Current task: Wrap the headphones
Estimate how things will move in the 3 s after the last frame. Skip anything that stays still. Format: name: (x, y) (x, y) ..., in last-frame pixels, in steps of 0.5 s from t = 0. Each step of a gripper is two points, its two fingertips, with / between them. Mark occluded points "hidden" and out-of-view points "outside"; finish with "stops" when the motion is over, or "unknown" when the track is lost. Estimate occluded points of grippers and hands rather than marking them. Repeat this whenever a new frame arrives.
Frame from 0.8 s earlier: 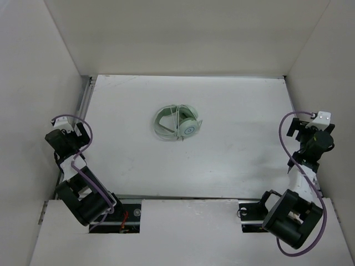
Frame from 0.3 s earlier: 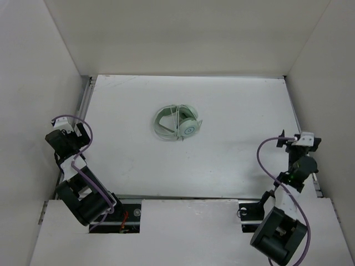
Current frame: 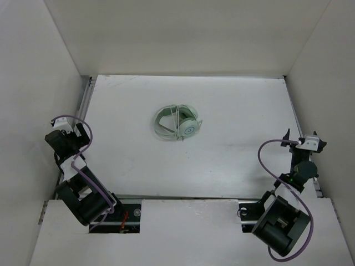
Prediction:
robot's right gripper: (289, 128)/(313, 130) (285, 125)/(310, 125) (284, 123)/(310, 121) (305, 133)/(327, 141) (305, 137)/(323, 147) stops

